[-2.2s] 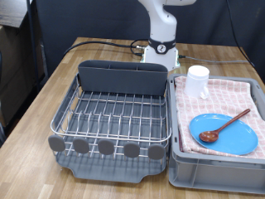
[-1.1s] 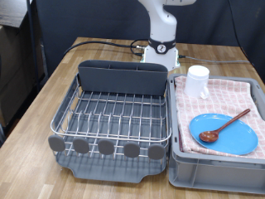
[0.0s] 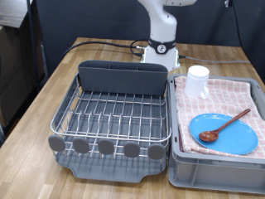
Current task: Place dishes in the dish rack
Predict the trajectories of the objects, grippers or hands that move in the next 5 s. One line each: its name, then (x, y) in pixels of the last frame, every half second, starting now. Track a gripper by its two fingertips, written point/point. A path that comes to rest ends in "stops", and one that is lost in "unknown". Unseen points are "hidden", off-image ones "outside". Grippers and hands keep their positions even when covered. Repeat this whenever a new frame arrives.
brown wooden spoon: (223, 127) (223, 127) (223, 127) (223, 127) (223, 127) (223, 127) (223, 127) (223, 127) (231, 131) (232, 131) (232, 119)
gripper: (231, 6)/outside (231, 35)/outside (227, 62)/(261, 65) (226, 79)/(258, 85) (225, 97)/(256, 104) (221, 109)/(251, 118) (216, 117)/(245, 127) (219, 122)/(245, 131) (233, 125)/(239, 127) (236, 125)/(239, 126) (236, 116)/(240, 117)

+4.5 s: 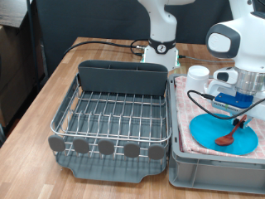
brown wooden spoon: (232, 131) (232, 119) (224, 105) (203, 89) (184, 72) (178, 66) (162, 58) (156, 53) (150, 49) stops
gripper: (236, 125)/(239, 126) (236, 116)/(240, 117) (235, 101)/(238, 102) (213, 89)/(216, 91) (196, 72)/(198, 73) (185, 68)/(186, 70) (168, 60)/(168, 61) (160, 53)/(160, 54) (158, 51)/(158, 52) (156, 50)/(156, 52) (159, 49)/(159, 50)

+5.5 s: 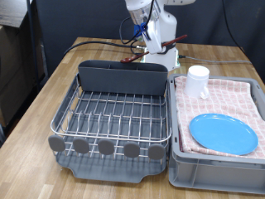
brown wooden spoon: (152, 50) (147, 52) (140, 62) (135, 69) stops
gripper: (160, 48)/(160, 50) (156, 48)/(157, 49) (147, 54)/(147, 55) (141, 58)/(141, 65) (140, 61)/(138, 74) (142, 54)/(139, 67) (147, 43)/(144, 55) (149, 39)/(150, 52) (166, 36)/(179, 47) (179, 42)/(199, 53) (189, 43)/(214, 52)

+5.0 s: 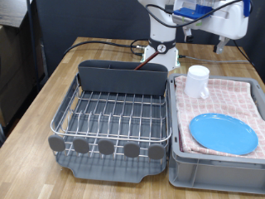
gripper: (189, 43)/(214, 52) (203, 55)/(230, 64) (204, 77)/(232, 84) (203, 91)/(231, 97) (200, 92)/(226, 98) (197, 94)/(222, 100) (198, 100)/(222, 105) (199, 105)/(224, 109) (201, 110)/(225, 114) (200, 113)/(225, 118) (206, 117)/(218, 120)

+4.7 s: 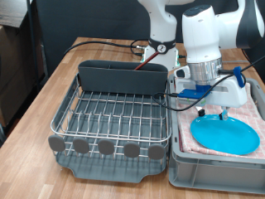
blue plate: (225, 135) (226, 135) (226, 135) (226, 135) (226, 135) (226, 135) (226, 135) (228, 135) (231, 136) (234, 135) (234, 134)
gripper: (202, 115)/(224, 119) (209, 118)/(215, 119) (214, 115)/(214, 115) (212, 108)/(216, 109) (196, 107)/(218, 111) (194, 108)/(218, 111) (197, 112)/(221, 114) (199, 115)/(224, 117) (205, 117)/(218, 118) (211, 118)/(212, 118) (207, 116)/(208, 116)

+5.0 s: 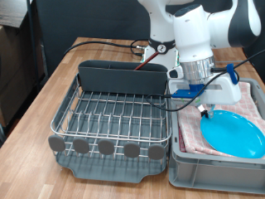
blue plate: (234, 134) (228, 131) (221, 125) (215, 115) (210, 99) (208, 85) (186, 78) (158, 68) (130, 58) (111, 61) (94, 66)
gripper: (207, 116)/(208, 116) (203, 110)/(203, 110) (199, 101)/(200, 101) (195, 90)/(195, 91) (192, 72)/(193, 72) (195, 59)/(196, 59) (174, 45)/(175, 45) (133, 29)/(134, 29) (119, 26)/(120, 27) (95, 33)/(96, 33) (78, 37)/(78, 37)

